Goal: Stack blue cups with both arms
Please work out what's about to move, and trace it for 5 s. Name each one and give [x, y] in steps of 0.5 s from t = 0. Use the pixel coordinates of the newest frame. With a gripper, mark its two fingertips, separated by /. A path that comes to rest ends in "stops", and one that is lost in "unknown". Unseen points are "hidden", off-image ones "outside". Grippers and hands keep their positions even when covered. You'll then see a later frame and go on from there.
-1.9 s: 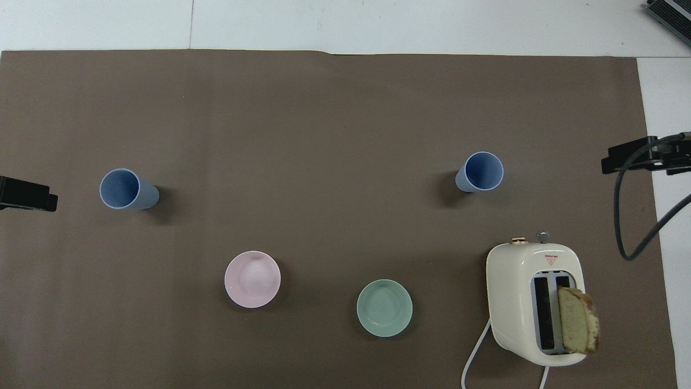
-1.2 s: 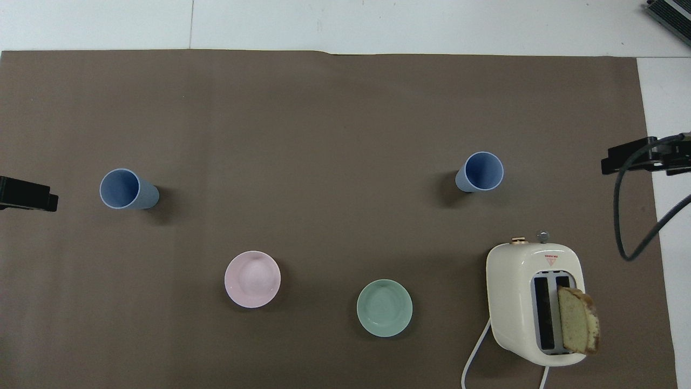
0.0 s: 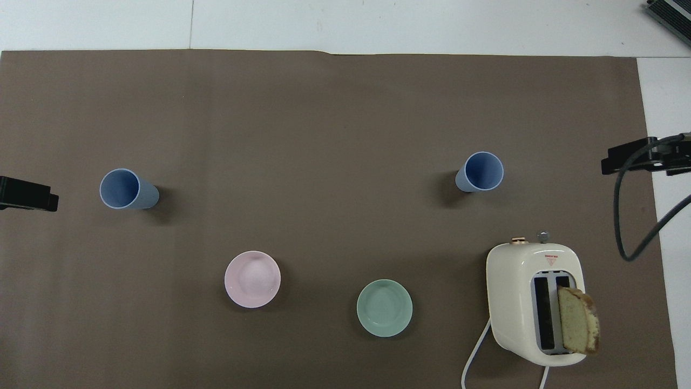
blue cup: [128, 190] [128, 190] [128, 190] [128, 190] [128, 190] [123, 180] [157, 166] [252, 163] [308, 175] [320, 183] [319, 185]
robot's left gripper: [48, 201]/outside [47, 197]/outside [79, 192]/[26, 201] [104, 189]/[60, 201] [114, 195]/[85, 204] [100, 193]/[98, 193] [111, 167]/[109, 168] [232, 167]/[230, 169] [294, 180]/[291, 182] [302, 191]/[300, 192] [306, 181]/[281, 193]

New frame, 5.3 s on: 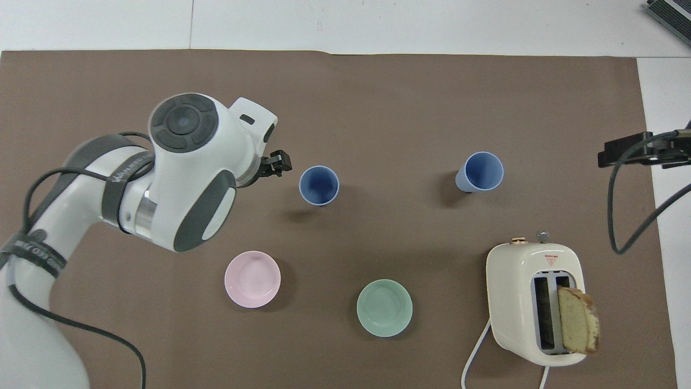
blue cup: [479, 173] [479, 173] [479, 173] [479, 173] [479, 173] [481, 171] [461, 160] [415, 150] [347, 156] [320, 169] [315, 173]
robot's left gripper: [282, 171]/[240, 184] [191, 167]/[140, 171] [139, 177]/[84, 177] [103, 188]/[43, 188] [71, 196]/[3, 196] stops
robot's right gripper: [663, 161]/[603, 160] [592, 158]/[542, 159] [539, 155]/[498, 156] [519, 170]/[481, 172] [514, 177]/[482, 178] [498, 174]/[495, 174] [495, 160]/[493, 160] [432, 155]/[430, 155] [367, 162]/[364, 162] [345, 171]/[343, 171] [338, 175]/[336, 175]

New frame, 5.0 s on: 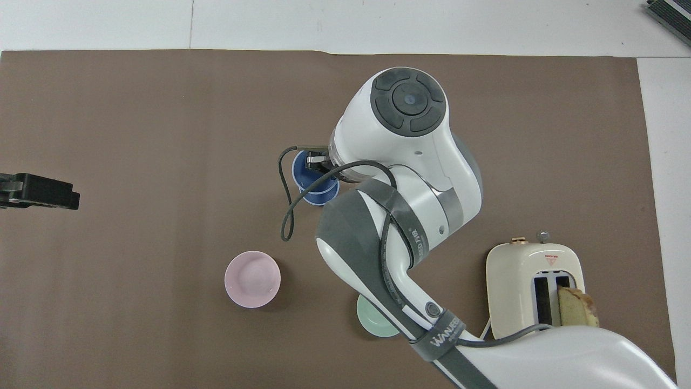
robot's right gripper: [338, 175]/[336, 175] [338, 177]/[336, 177] [340, 181]/[337, 181] [341, 182]/[339, 182] [342, 186]/[340, 186] [345, 186]/[336, 186] [349, 186]/[334, 184] [402, 174]/[358, 168] [493, 156]/[444, 156] [589, 149]/[533, 152] [639, 160]/[576, 162]

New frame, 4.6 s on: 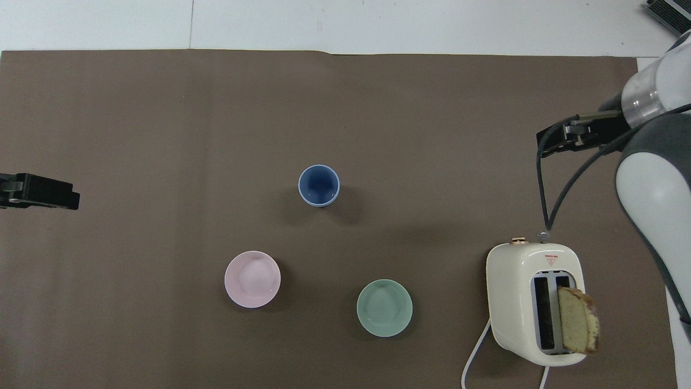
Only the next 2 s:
robot's right gripper: [600, 149]/[543, 151] [642, 160]/[579, 163] [648, 162]/[585, 164] [670, 163]/[605, 162] [671, 162]/[607, 161]

